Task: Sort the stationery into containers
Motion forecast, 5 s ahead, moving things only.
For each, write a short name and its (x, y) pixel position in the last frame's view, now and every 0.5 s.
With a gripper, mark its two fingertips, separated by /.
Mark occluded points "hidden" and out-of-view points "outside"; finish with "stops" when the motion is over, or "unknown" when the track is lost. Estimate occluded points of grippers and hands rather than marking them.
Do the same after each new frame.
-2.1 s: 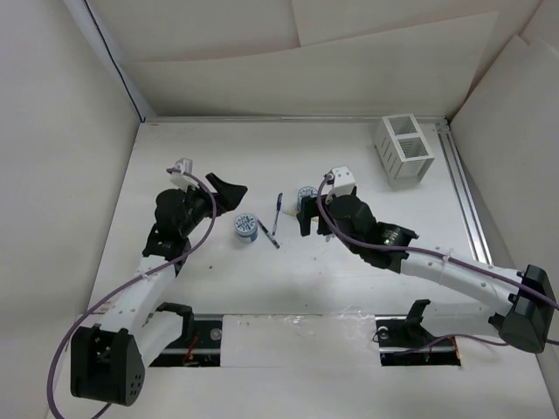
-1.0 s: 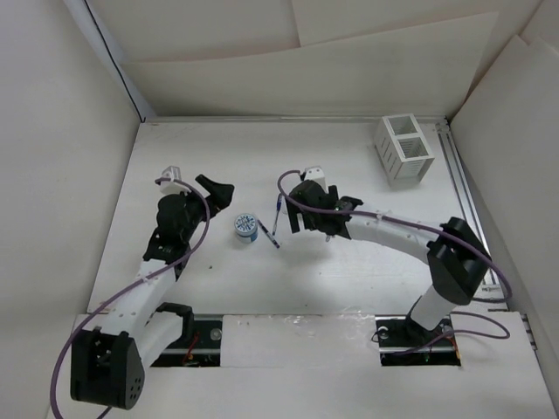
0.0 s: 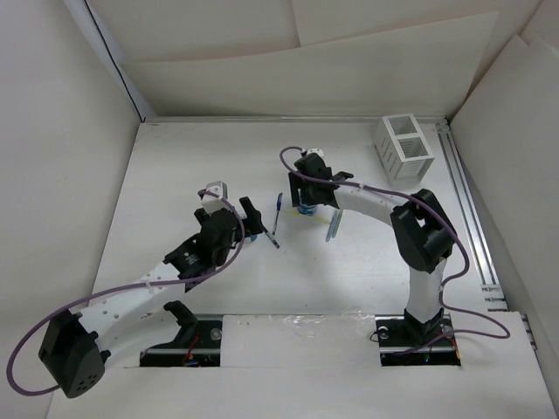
blue jar with patterned lid: (307, 202) (307, 202) (312, 189) (356, 138) (397, 123) (402, 124) (400, 132) (399, 134) hidden (399, 134) (399, 134)
left gripper: (222, 208)/(259, 229) (228, 213)/(263, 233) (230, 217)/(264, 236) (231, 218)/(264, 236) (231, 218)/(265, 236) (231, 218)/(265, 236) (231, 218)/(265, 235) (232, 219)/(265, 233) (235, 221)/(261, 231) (238, 219)/(260, 228) (253, 192)/(274, 199)
right gripper: (295, 205)/(319, 205) (296, 204)/(319, 204) (300, 191)/(323, 191) (347, 135)/(368, 141) (387, 114)/(407, 124) (391, 115)/(413, 124) (388, 113)/(414, 124) (391, 133)/(410, 143) (353, 177)/(371, 183) (344, 197)/(365, 203) (355, 211)/(375, 219)

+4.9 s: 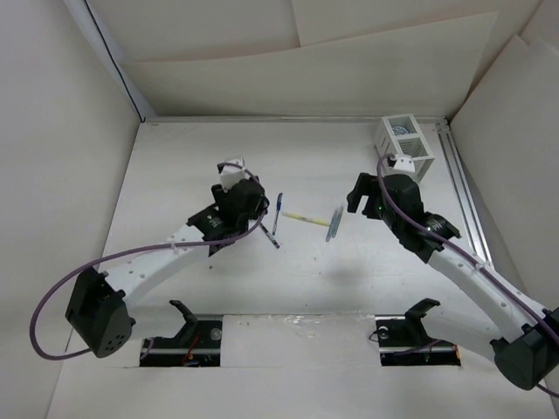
blue jar with patterned lid: hidden (330, 134) (350, 150) (324, 171) (314, 170) (318, 181) (314, 187) (314, 187) (313, 187) (317, 180) (348, 144)
left gripper: (239, 204)/(261, 212) (318, 134)/(339, 135) (339, 148)/(359, 151) (314, 167)/(336, 172) (302, 166)/(323, 169) (307, 177)/(330, 181) (296, 172)/(326, 182) (269, 134)/(292, 155) (251, 189)/(270, 219) (254, 209)/(267, 240) (256, 211)/(267, 243)
right gripper: (350, 210)/(370, 217) (380, 214)/(397, 224) (387, 201)/(405, 214) (357, 201)/(375, 210) (349, 200)/(369, 206) (347, 199)/(367, 203) (337, 203)/(358, 206) (317, 200)/(338, 203) (300, 193)/(327, 195) (305, 179)/(329, 183) (336, 140)/(359, 146)

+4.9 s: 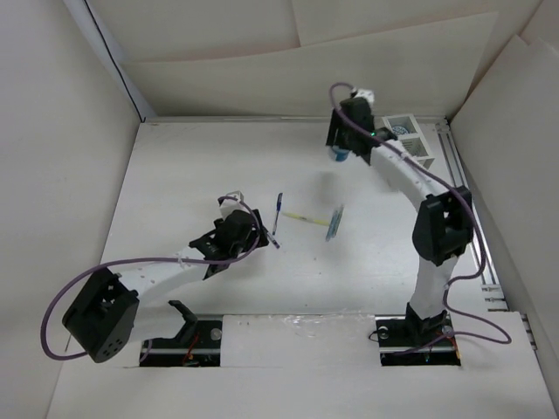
blue jar with patterned lid: (340, 148) (386, 127) (404, 121) (403, 125) (403, 125) hidden (404, 122) stops
dark blue gel pen: (266, 231) (266, 231) (266, 231) (266, 231) (266, 231) (266, 231) (266, 231) (266, 231) (267, 231) (266, 229) (318, 150)
left gripper: (256, 210)/(267, 243) (258, 212)/(268, 244) (259, 212)/(268, 244) (259, 211)/(268, 244) (257, 207)/(268, 240) (246, 196)/(263, 224) (221, 206)/(246, 226) (190, 209)/(224, 217) (183, 209)/(218, 215) (181, 209)/(218, 213) (201, 202)/(235, 210)
right gripper: (328, 144)/(351, 150) (375, 118)/(397, 127) (393, 110)/(415, 119) (392, 113)/(415, 122) (384, 116)/(411, 127) (357, 145)/(376, 152) (288, 210)/(304, 210) (258, 225)/(271, 221) (256, 223)/(263, 220) (256, 221)/(262, 219) (314, 134)/(320, 136)

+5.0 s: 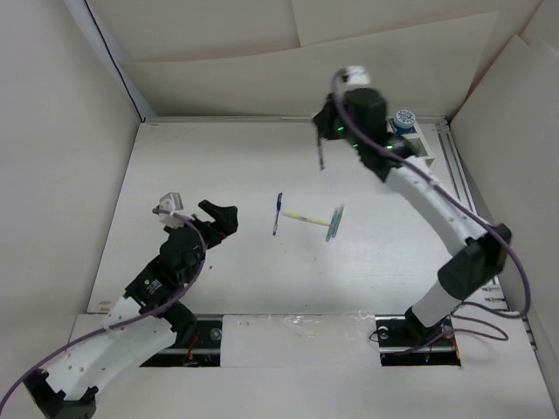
dark blue gel pen: (320, 147) (416, 128) hidden hidden hidden (412, 153) (412, 153) (412, 153) (412, 153) hidden (412, 153)
blue-capped ballpoint pen: (277, 214) (277, 214) (277, 214) (277, 214) (277, 214) (277, 214) (277, 214) (278, 214) (278, 214) (331, 163) (398, 135)
yellow highlighter: (306, 218) (306, 218) (306, 218) (306, 218) (306, 218) (306, 218) (306, 218) (307, 218) (314, 209) (321, 196) (326, 184)
light blue highlighter: (332, 225) (332, 225) (332, 225) (332, 225) (332, 225) (332, 225) (332, 225) (332, 225) (340, 227) (351, 230) (363, 234)
grey-green highlighter: (338, 221) (338, 221) (338, 221) (338, 221) (338, 221) (338, 221) (338, 221) (338, 221) (346, 223) (357, 226) (369, 229)
left gripper: (202, 202)/(236, 210) (247, 201)/(271, 221) (257, 203)/(276, 225) (260, 204)/(278, 226) (252, 201)/(273, 220) (233, 203)/(259, 219) (227, 207)/(255, 221) (227, 208)/(255, 222) (227, 209)/(255, 223) (232, 208)/(259, 224) (243, 206)/(267, 225)
right gripper: (316, 131)/(322, 133) (420, 118)/(424, 122) (415, 136)/(420, 140) (405, 150)/(414, 157) (397, 158)/(408, 167) (311, 195)/(325, 197) (278, 206)/(289, 205) (276, 205)/(283, 204) (274, 204)/(280, 204) (330, 151)/(336, 152) (403, 124)/(408, 128)

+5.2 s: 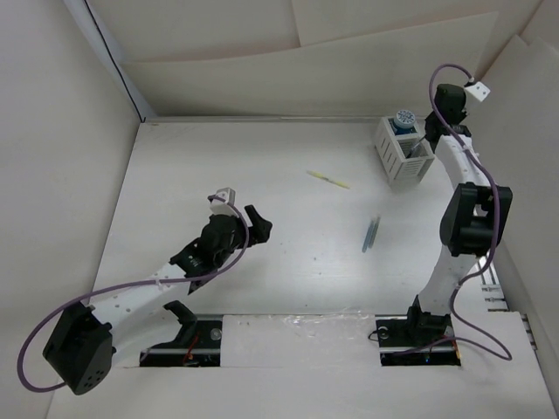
yellow highlighter: (328, 180) (332, 172) (335, 167) (338, 162) (339, 162) (327, 162) (315, 160) (302, 161) hidden hidden hidden
light blue highlighter: (369, 236) (379, 240) (390, 244) (400, 249) (409, 252) (418, 256) (426, 258) (429, 260) stops
grey-green highlighter: (375, 231) (386, 235) (396, 240) (405, 244) hidden hidden (434, 255) stops
left gripper: (249, 206)/(271, 226) (252, 206)/(273, 226) (247, 204)/(272, 222) (244, 204)/(270, 219) (244, 206)/(269, 221) (243, 206)/(269, 222) (242, 207)/(268, 223) (242, 207)/(268, 223) (244, 189)/(265, 205) (248, 161)/(259, 178) (225, 147)/(239, 157)
right gripper: (425, 134)/(430, 138) (400, 135)/(411, 141) (362, 125)/(375, 130) (334, 144)/(350, 145) (336, 161)/(350, 161) (326, 167)/(338, 167) (316, 159)/(328, 159) (313, 160)/(324, 160) (313, 160)/(324, 163) (311, 159)/(325, 164) (311, 177)/(321, 191)

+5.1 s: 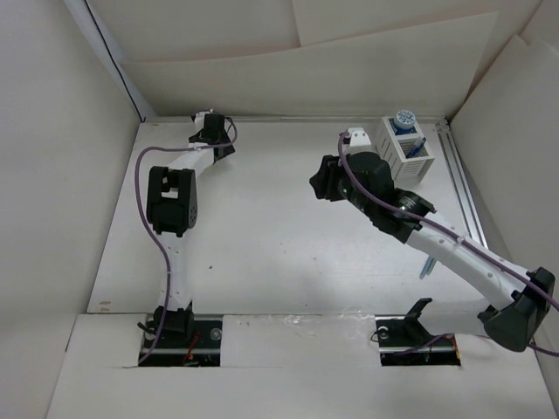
yellow highlighter: hidden hidden hidden (319, 217) (324, 229) (327, 224) (369, 175) (414, 135) (411, 146) (399, 143) (390, 140)
left gripper: (220, 144)/(234, 152) (234, 156)/(244, 161) (259, 177)/(265, 180) (315, 225)/(320, 227) (319, 226)/(325, 229) (305, 216)/(313, 229) (293, 207)/(304, 228) (289, 204)/(302, 228) (293, 206)/(306, 230) (295, 208)/(308, 232) (296, 209)/(308, 233)
right gripper: (311, 181)/(321, 197) (316, 176)/(326, 196) (326, 177)/(336, 196) (341, 203)/(353, 208) (327, 218)/(339, 220) (325, 212)/(333, 214) (370, 162)/(376, 166) (418, 125)/(423, 129) (410, 139)/(416, 144) (400, 140)/(407, 148) (394, 140)/(402, 152)

